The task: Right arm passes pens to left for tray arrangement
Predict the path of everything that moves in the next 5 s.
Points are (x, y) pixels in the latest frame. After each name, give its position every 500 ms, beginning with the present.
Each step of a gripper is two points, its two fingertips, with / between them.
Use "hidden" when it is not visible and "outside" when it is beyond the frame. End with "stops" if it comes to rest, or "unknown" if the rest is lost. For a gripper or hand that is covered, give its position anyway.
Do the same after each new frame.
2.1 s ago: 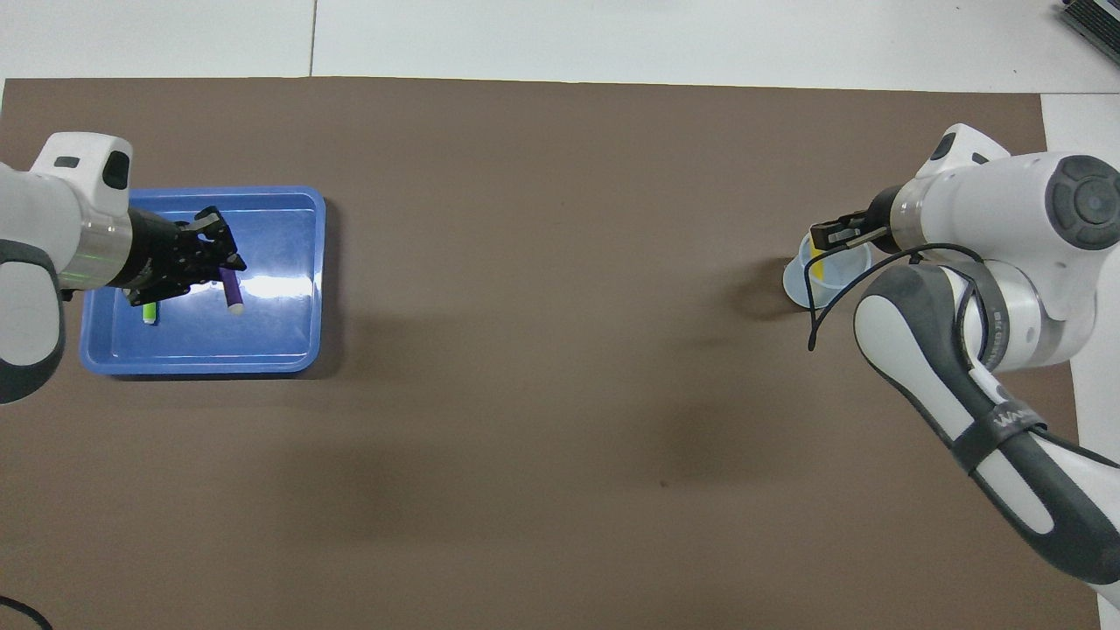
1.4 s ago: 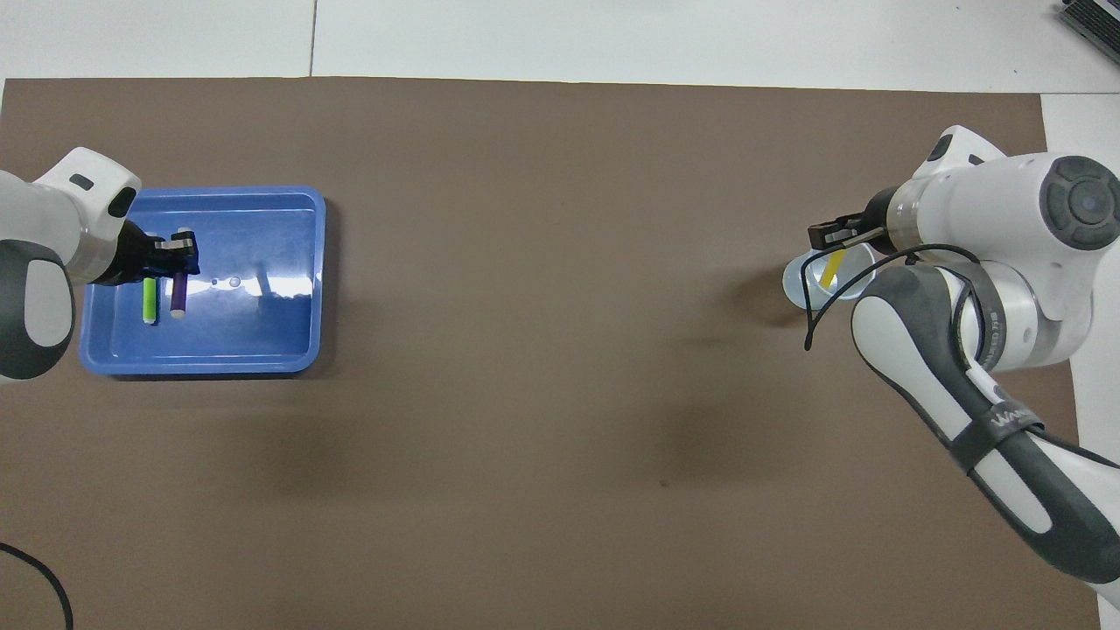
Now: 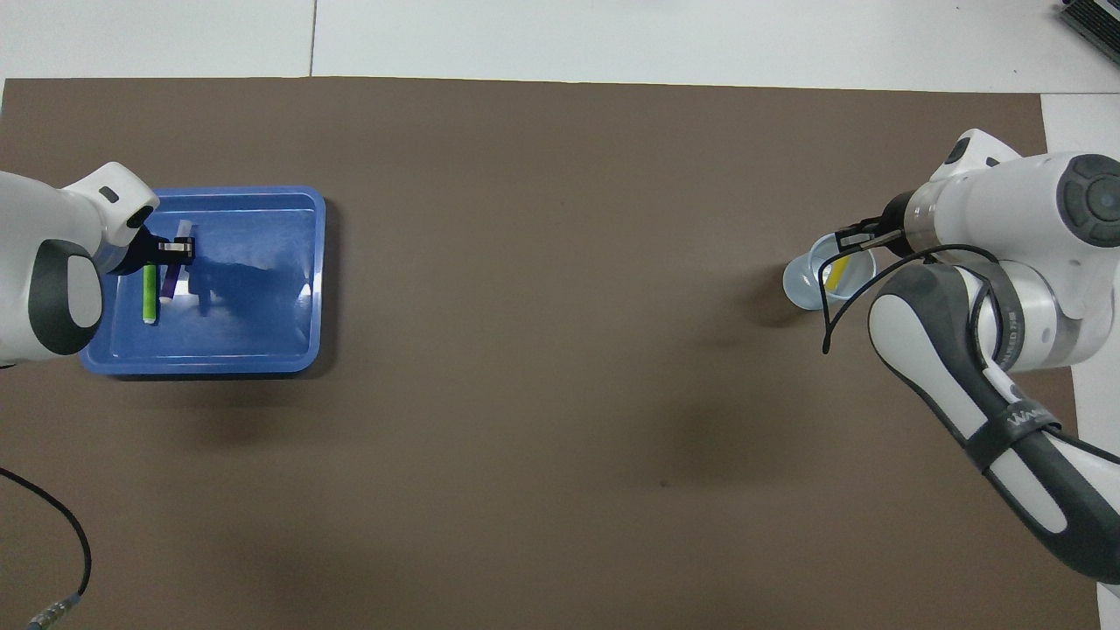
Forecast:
yellow pen: (838, 268) (881, 259) (871, 239) (781, 215) (678, 176) (604, 177) (555, 216) (537, 238) stops
robot's left gripper: (184, 256)/(173, 256) (190, 256)/(178, 256) (208, 256)/(159, 258) (217, 248)/(153, 257) (281, 241)/(223, 277) (368, 227)/(331, 290) (416, 182)/(408, 263) (470, 161)/(486, 245) (494, 173)/(509, 253) (499, 188)/(510, 259) (484, 197)/(492, 263)
robot's right gripper: (856, 231)/(844, 234) (904, 211)/(890, 215) (921, 183)/(905, 186) (840, 177)/(827, 170) (727, 166)/(719, 151) (663, 173)/(661, 154) (600, 224)/(597, 207) (591, 243)/(587, 226) stops

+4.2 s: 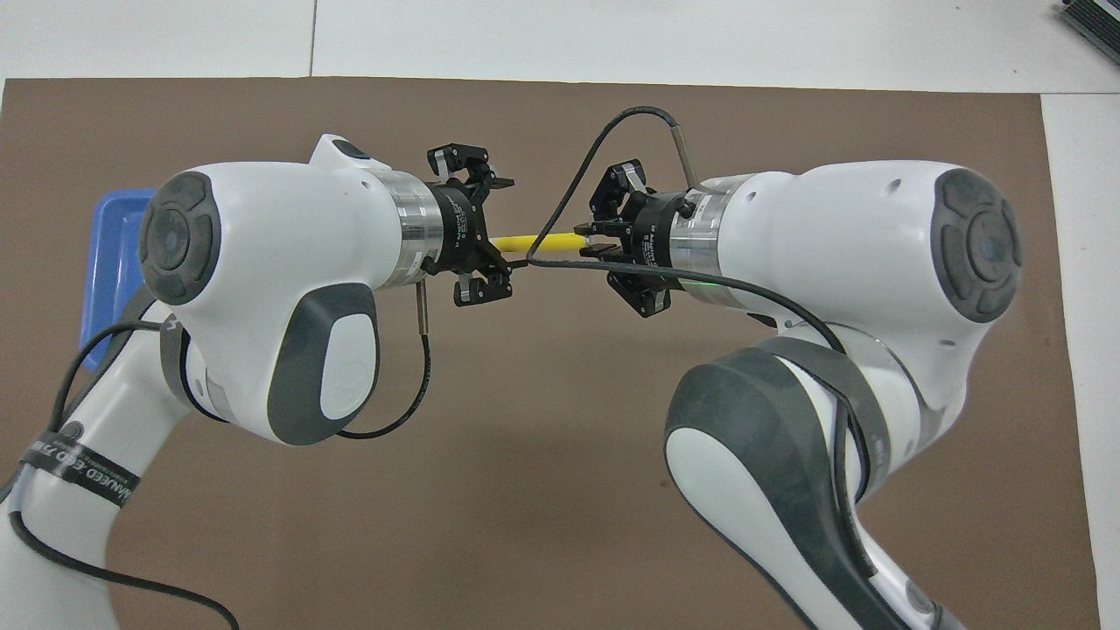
yellow pen: (534, 243) (534, 243) (534, 243) (535, 242) (539, 238) (535, 237) (529, 235) (507, 236) (451, 243) (352, 248) (259, 262)
robot's left gripper: (505, 182)/(519, 256) (488, 193)/(498, 263) (485, 200)/(492, 262) (492, 220)/(495, 249) (496, 231)/(498, 247) (495, 229)/(497, 245) (493, 227)/(494, 243) (472, 226)/(472, 242) (423, 229)/(421, 244) (331, 224)/(326, 239) (247, 228)/(239, 241)
robot's right gripper: (587, 247)/(584, 230) (588, 247)/(584, 230) (589, 247)/(585, 230) (591, 245)/(587, 229) (594, 242)/(590, 225) (595, 249)/(589, 222) (613, 281)/(591, 195) (677, 254)/(651, 170) (774, 246)/(729, 178) (932, 254)/(865, 222) (994, 258)/(918, 236)

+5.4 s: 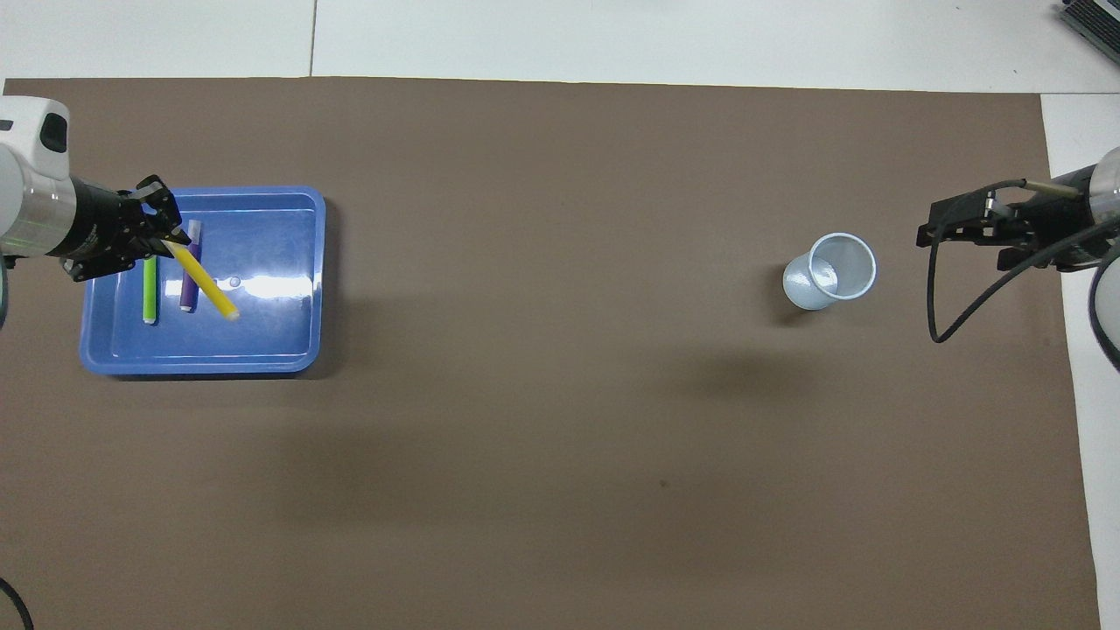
yellow pen: (198, 275) (202, 273) (249, 271) (267, 274) stops
robot's left gripper: (182, 236)/(171, 246) (185, 230)/(173, 236) (246, 231)/(234, 235) (267, 236)/(255, 238) (270, 238)/(258, 240) (276, 241)/(264, 242) (291, 237)/(239, 243) (254, 217)/(186, 227) (222, 234)/(145, 247) (176, 256)/(86, 277) (176, 280)/(78, 301)
robot's right gripper: (999, 259)/(922, 237) (994, 263)/(917, 242) (997, 268)/(918, 248) (1017, 266)/(937, 244) (1007, 249)/(926, 230) (1016, 250)/(936, 229) (1065, 266)/(983, 241) (1087, 269)/(1002, 245) (1084, 270)/(999, 247) (1055, 279)/(969, 262) (1009, 281)/(921, 271)

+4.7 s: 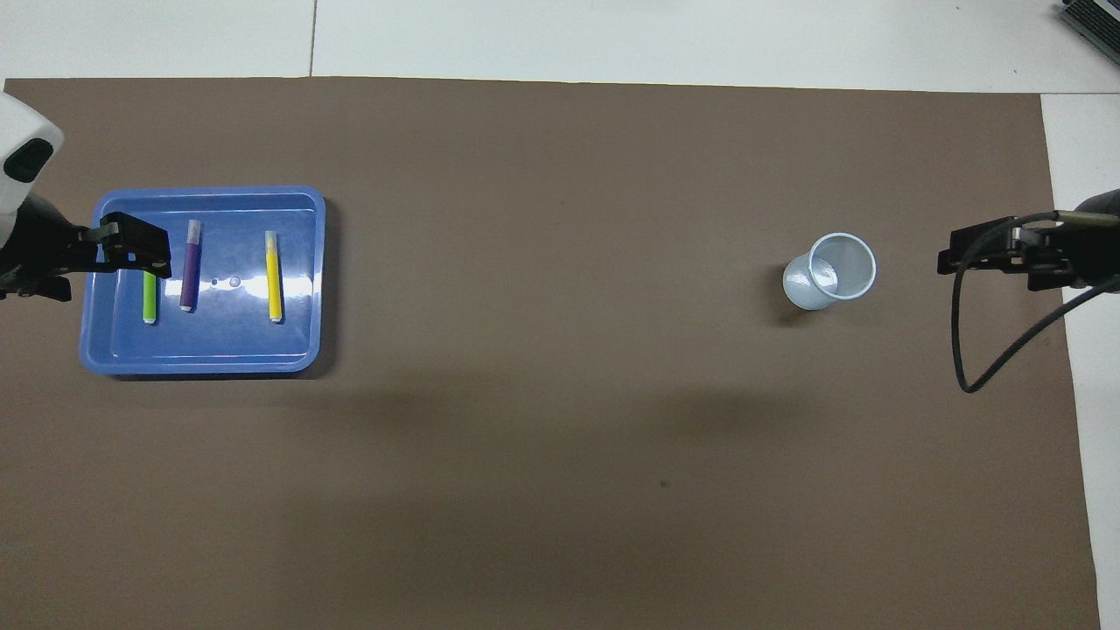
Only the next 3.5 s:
robot's left gripper: (158, 268)/(62, 290) (185, 281)/(87, 301) (182, 282)/(84, 300) (179, 283)/(81, 298) stops
robot's right gripper: (1027, 279)/(940, 264) (1004, 289)/(913, 286) (1001, 295)/(909, 299) (993, 285)/(901, 291) (1022, 281)/(930, 283) (1051, 277)/(957, 276) (1078, 275)/(983, 275) (1064, 275)/(972, 273)

